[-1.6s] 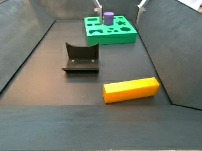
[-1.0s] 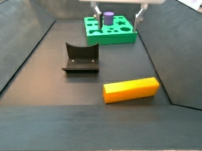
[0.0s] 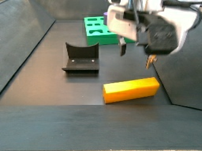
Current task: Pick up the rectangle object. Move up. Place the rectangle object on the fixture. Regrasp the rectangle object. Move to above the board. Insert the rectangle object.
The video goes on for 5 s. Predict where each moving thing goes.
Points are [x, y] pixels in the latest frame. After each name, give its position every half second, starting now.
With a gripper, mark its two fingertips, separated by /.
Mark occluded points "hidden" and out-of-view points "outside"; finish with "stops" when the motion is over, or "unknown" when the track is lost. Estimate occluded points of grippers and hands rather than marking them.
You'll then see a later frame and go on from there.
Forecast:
yellow rectangular block: [131, 90] [131, 90] [131, 90] [131, 90] [129, 89] [127, 88] [126, 83] [126, 75] [129, 61] [124, 48] [111, 40]
gripper: [123, 55]/[146, 66] [123, 69]/[143, 83] [120, 78]/[138, 94] [120, 84]/[133, 102] [123, 87]/[128, 96] [119, 86]/[125, 94] [118, 85]/[124, 94] [120, 75]/[127, 83] [122, 62]/[129, 70] [125, 45]/[133, 53] [109, 35]/[117, 41]

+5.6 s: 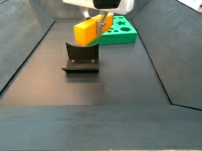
yellow rectangular block: [94, 29] [85, 24] [79, 15] [80, 14] [80, 13] [81, 31] [82, 43] [81, 45] stops
gripper: [89, 31]/[99, 34] [80, 31]/[91, 33] [74, 17]/[86, 18] [75, 14]/[87, 15] [75, 13]/[87, 14] [76, 33]/[87, 33] [76, 48]/[86, 48] [76, 48]/[86, 48] [68, 40]/[91, 40] [64, 21]/[90, 21] outside

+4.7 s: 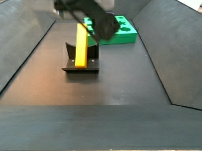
yellow rectangular block: [81, 45] [81, 45] [81, 45] [81, 45] [81, 45] [81, 45] [81, 45] [81, 45] [81, 45] [82, 45] [81, 39]
gripper: [63, 15]/[90, 15] outside outside outside outside outside outside [66, 3]/[93, 0] [69, 24]/[93, 22] [71, 38]/[93, 37] [76, 32]/[87, 31]

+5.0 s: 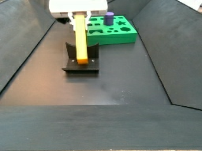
yellow rectangular block: [81, 39] [80, 25] [80, 13] [79, 1] hidden hidden hidden hidden hidden hidden hidden
gripper: [76, 32]/[87, 31] [75, 14]/[86, 14] outside outside outside outside outside outside outside outside outside

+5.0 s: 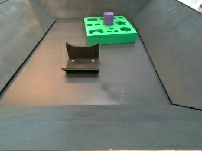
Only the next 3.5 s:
yellow rectangular block: hidden hidden [97, 1] [94, 2] [92, 3] [95, 6] [98, 9] [100, 11]
green board with holes: [110, 30] [110, 30] [110, 30] [110, 30] [110, 30] [113, 30] [116, 31] [117, 31]
purple cylinder: [109, 19] [109, 19] [109, 19] [109, 19] [109, 19] [111, 19] [114, 20] [116, 20]
gripper: outside outside outside outside outside outside outside/[99, 2] [101, 6]/[102, 7]

